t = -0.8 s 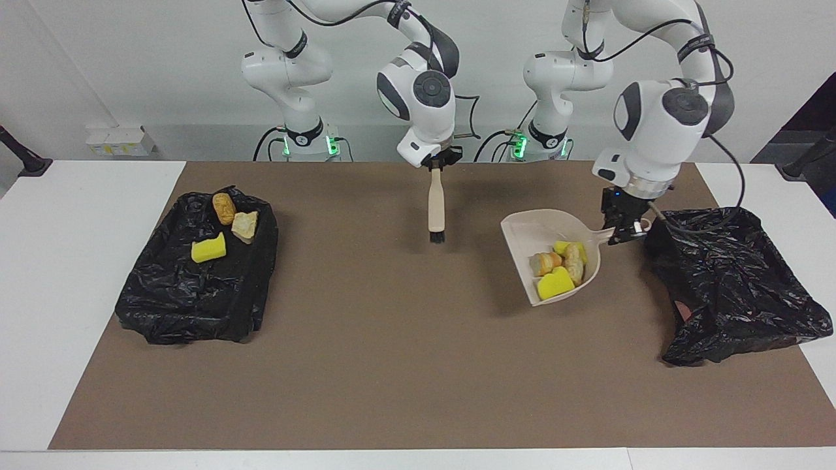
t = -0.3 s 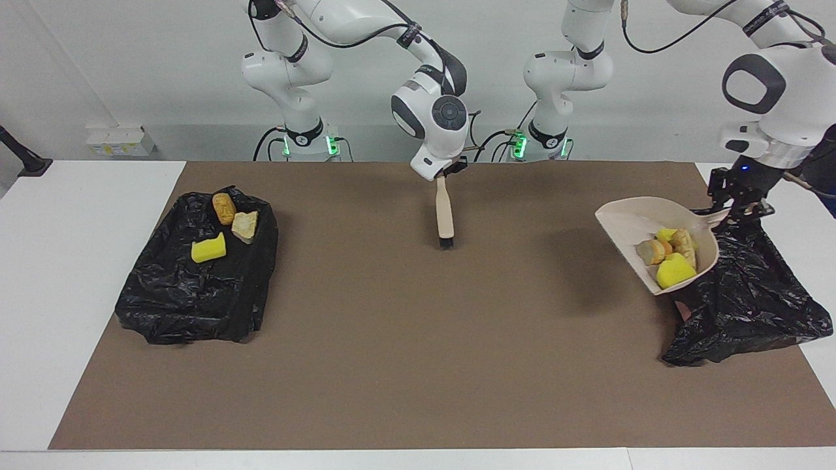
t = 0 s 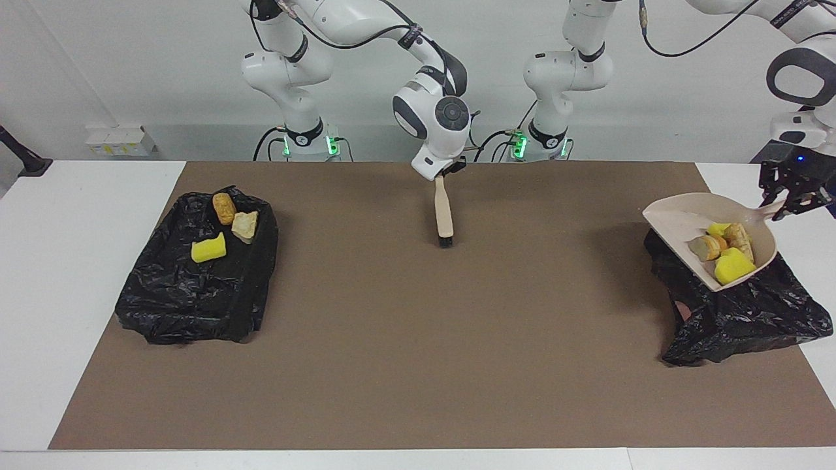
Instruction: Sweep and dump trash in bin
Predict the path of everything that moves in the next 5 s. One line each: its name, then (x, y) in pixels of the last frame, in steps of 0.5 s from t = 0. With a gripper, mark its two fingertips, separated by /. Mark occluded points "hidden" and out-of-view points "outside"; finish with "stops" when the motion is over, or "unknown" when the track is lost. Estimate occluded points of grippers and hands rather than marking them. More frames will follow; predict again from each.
beige dustpan: (713, 238) (756, 236) (780, 232) (789, 215) (757, 222) (671, 261) (573, 301) (509, 317) (465, 321) (441, 316) (441, 316)
yellow sponge piece: (733, 266) (760, 269) (741, 279) (744, 290) stops
yellow and green sponge piece: (722, 232) (766, 230) (770, 231) (744, 241) hidden (734, 251) stops
pale bread slice: (738, 242) (776, 245) (768, 257) (745, 270) (734, 275) stops
golden crusty bread chunk: (708, 247) (743, 248) (740, 253) (723, 257) (710, 259) stops
robot's left gripper: (766, 209)/(778, 218) outside outside outside outside (709, 211)/(723, 219) (586, 242)/(600, 246) (502, 265)/(515, 266) (453, 270)/(466, 270) (437, 269)/(449, 269) (439, 270)/(470, 271)
robot's right gripper: (433, 177)/(442, 176) (430, 178)/(439, 178) (409, 200)/(439, 199) (330, 242)/(368, 243) (244, 229)/(286, 231) (176, 160)/(223, 159) (181, 151)/(229, 149) stops

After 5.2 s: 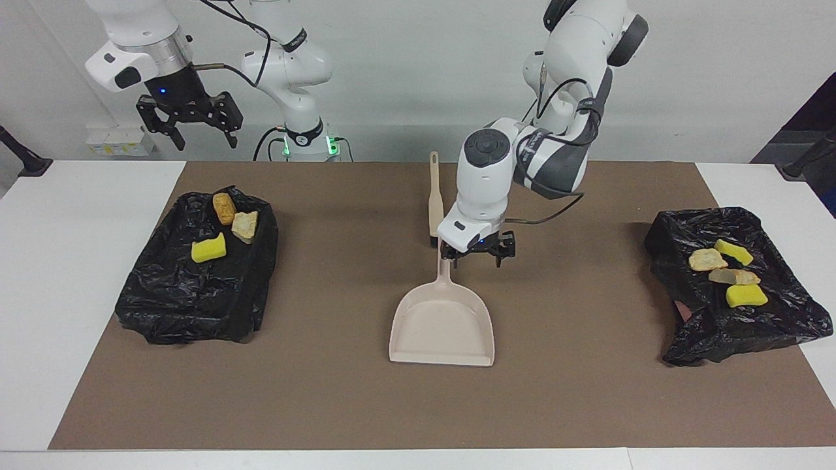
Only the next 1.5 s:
robot's left gripper: (457, 266)/(496, 265) (534, 224)/(577, 224) (624, 162)/(673, 166) (655, 140)/(705, 145)

